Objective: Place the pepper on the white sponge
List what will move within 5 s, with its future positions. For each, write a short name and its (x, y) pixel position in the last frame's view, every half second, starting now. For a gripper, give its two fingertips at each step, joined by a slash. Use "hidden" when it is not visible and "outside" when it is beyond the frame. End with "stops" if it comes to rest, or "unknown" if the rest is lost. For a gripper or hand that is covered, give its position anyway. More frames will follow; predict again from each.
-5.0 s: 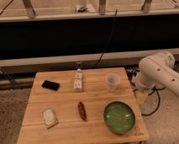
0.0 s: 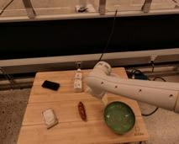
robot's right gripper: (104, 104)/(87, 93) (102, 104)/(84, 95) (100, 103)/(81, 96) (98, 103)/(79, 98) (96, 105)/(77, 102) (95, 107)/(75, 107) (94, 109)/(75, 110) (93, 110)/(74, 112) (93, 112)/(73, 114) (93, 113)/(73, 115) (92, 113)/(73, 116)

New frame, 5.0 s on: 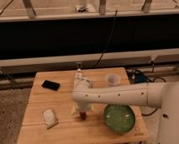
robot's right gripper: (92, 113)/(73, 116) (93, 114)/(73, 117) (93, 114)/(73, 118) (93, 115)/(73, 119) (93, 117)/(73, 120) (93, 117)/(73, 120) (93, 118)/(73, 121) (93, 119)/(73, 122) (93, 118)/(73, 122) (91, 116)/(72, 119) (88, 114)/(76, 116)

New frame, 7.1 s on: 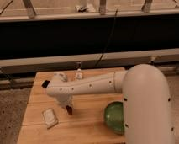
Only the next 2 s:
dark red pepper: (68, 106) (67, 106) (65, 106) (62, 107) (61, 107)
robot's right gripper: (69, 109)/(68, 110) (67, 109)/(66, 110) (66, 110)/(64, 110) (63, 110)/(62, 111) (61, 111)/(60, 111)

